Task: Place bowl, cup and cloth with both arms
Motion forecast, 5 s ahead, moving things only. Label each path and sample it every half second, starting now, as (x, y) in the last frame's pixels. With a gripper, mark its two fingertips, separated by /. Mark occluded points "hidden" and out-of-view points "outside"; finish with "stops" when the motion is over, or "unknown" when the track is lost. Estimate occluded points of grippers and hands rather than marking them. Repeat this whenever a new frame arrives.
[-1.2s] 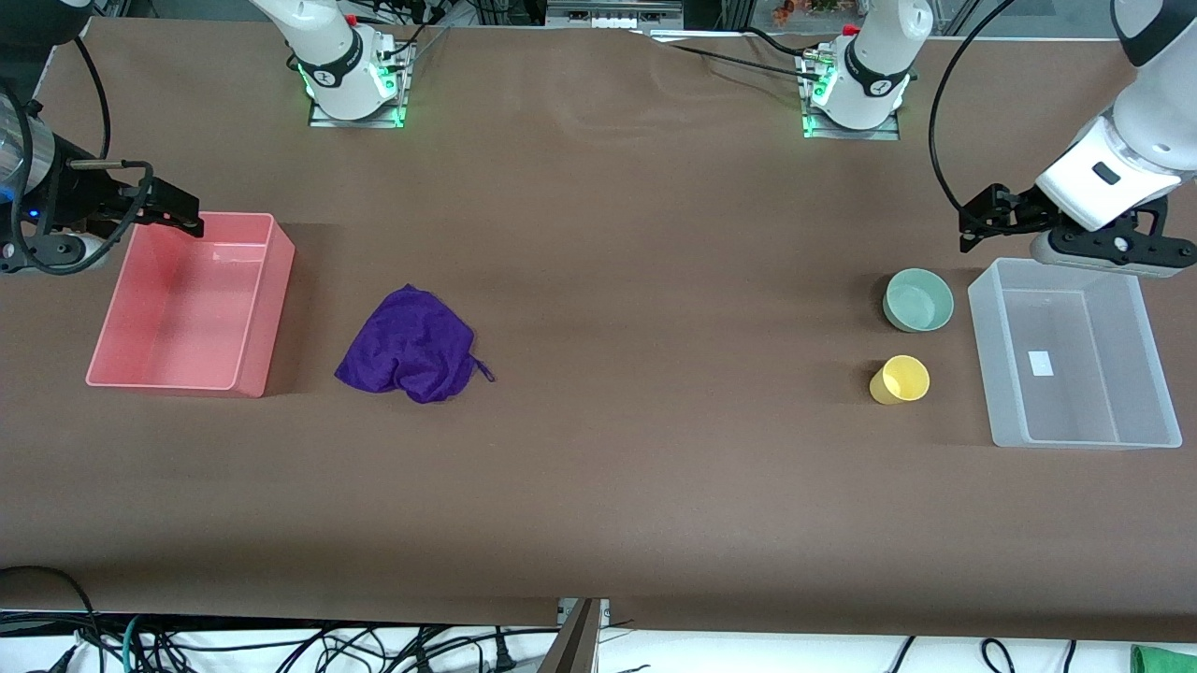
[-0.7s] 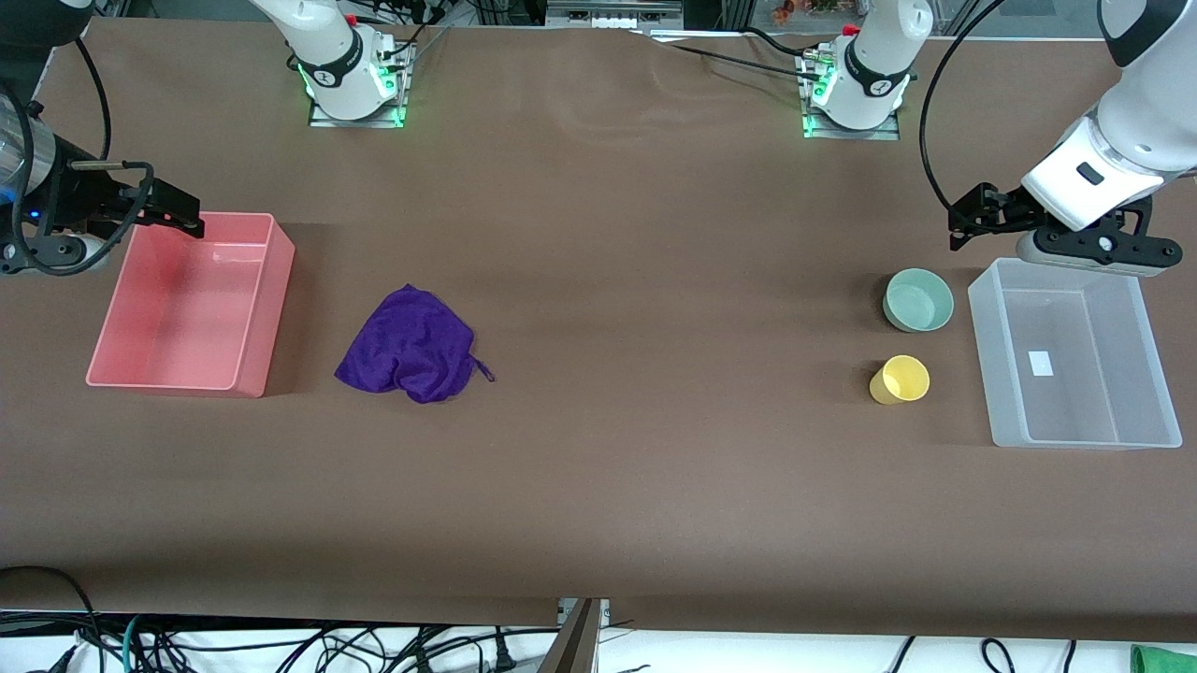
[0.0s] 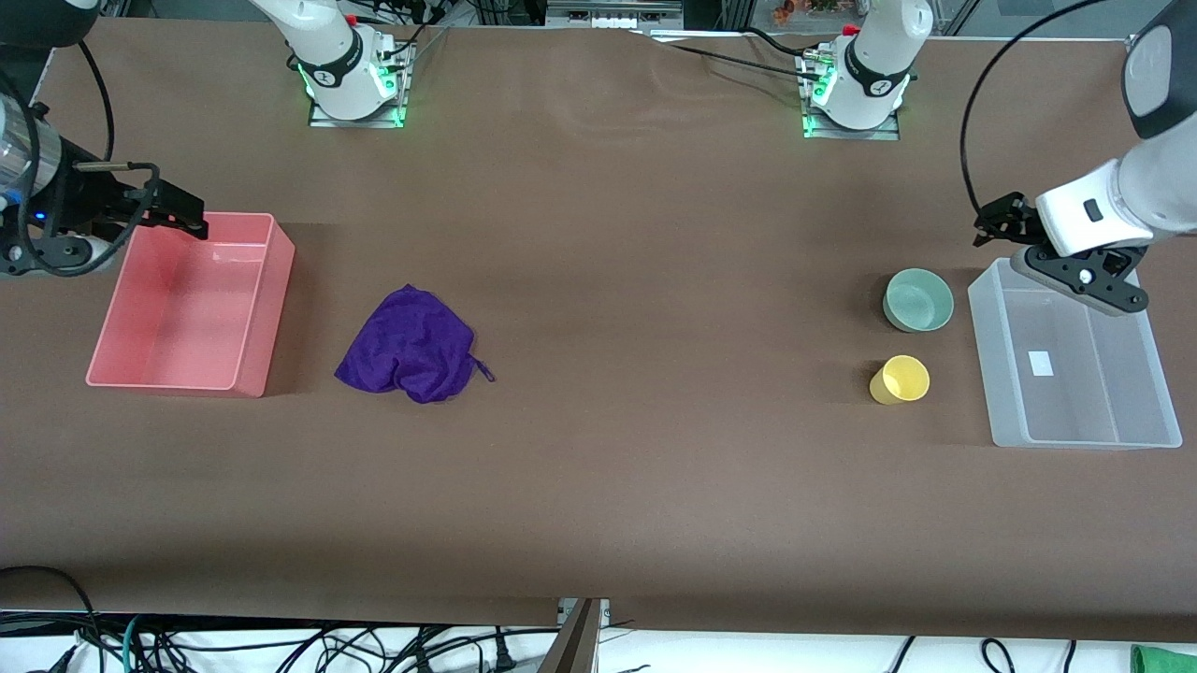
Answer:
purple cloth: (410, 346) (410, 346) (410, 346) (410, 346) (412, 347) (365, 347) (261, 321) (172, 281) (215, 292) stops
green bowl: (918, 299) (918, 299) (918, 299) (918, 298) (936, 284) (1029, 274) (1083, 303) (1076, 334) (1060, 344) stops
robot's left gripper: (979, 241)/(1043, 270) (970, 281)/(1012, 326) (924, 305)/(948, 348) (913, 328)/(919, 342) (934, 309)/(934, 311) (1049, 313)/(1050, 316) (1118, 351)/(1119, 353) (1083, 363)/(1085, 369) (1066, 342)/(1083, 387) (965, 344)/(1002, 386) (918, 362)/(955, 393)
robot's right gripper: (126, 237)/(202, 232) (234, 283)/(297, 274) (323, 333)/(377, 329) (383, 365)/(430, 363) (404, 369)/(417, 368) (353, 346)/(356, 346) (183, 289)/(186, 289) (125, 263)/(128, 263) (112, 257)/(150, 257) (140, 271)/(207, 258) (128, 256)/(202, 242)

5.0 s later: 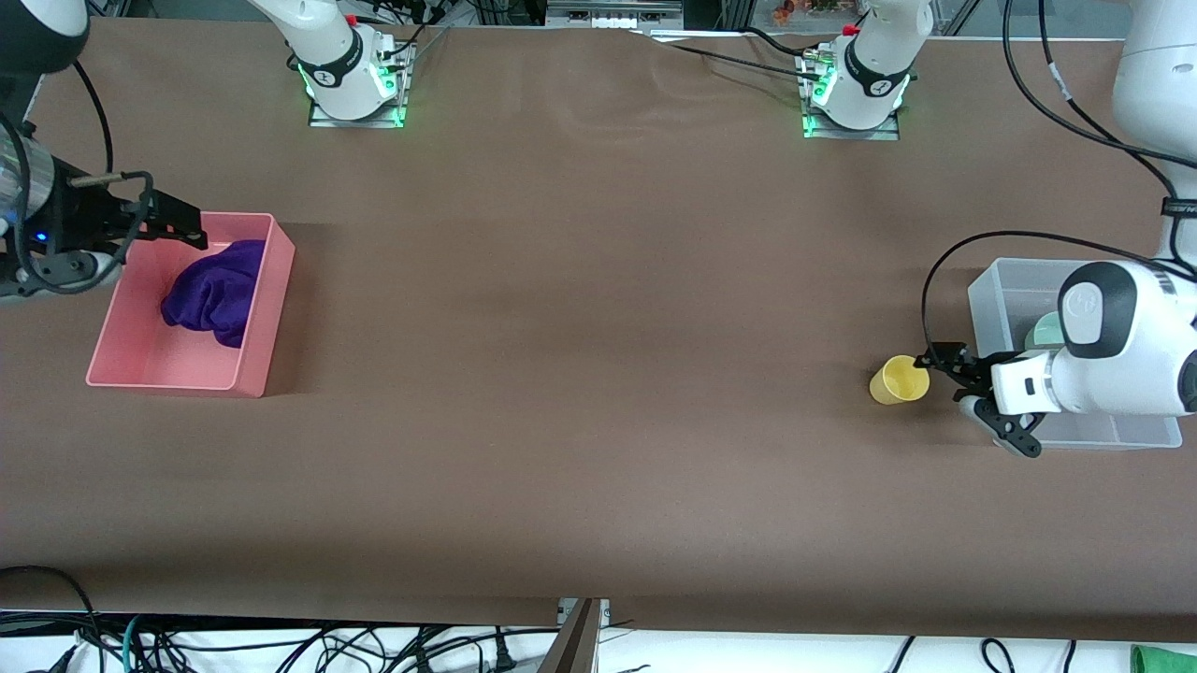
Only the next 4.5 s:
yellow cup: (900, 380) (900, 380) (900, 380) (899, 380) (895, 381) (929, 361) (1043, 333) (1096, 332) (1074, 342) (1066, 344)
robot's left gripper: (918, 362)/(955, 393) (897, 374)/(934, 401) (878, 381)/(915, 407) (906, 380)/(941, 411) (905, 390)/(913, 398) (939, 378)/(940, 379) (1072, 347)/(1074, 349) (1125, 351)/(1126, 353) (1094, 336)/(1107, 364) (1030, 333)/(1072, 381)

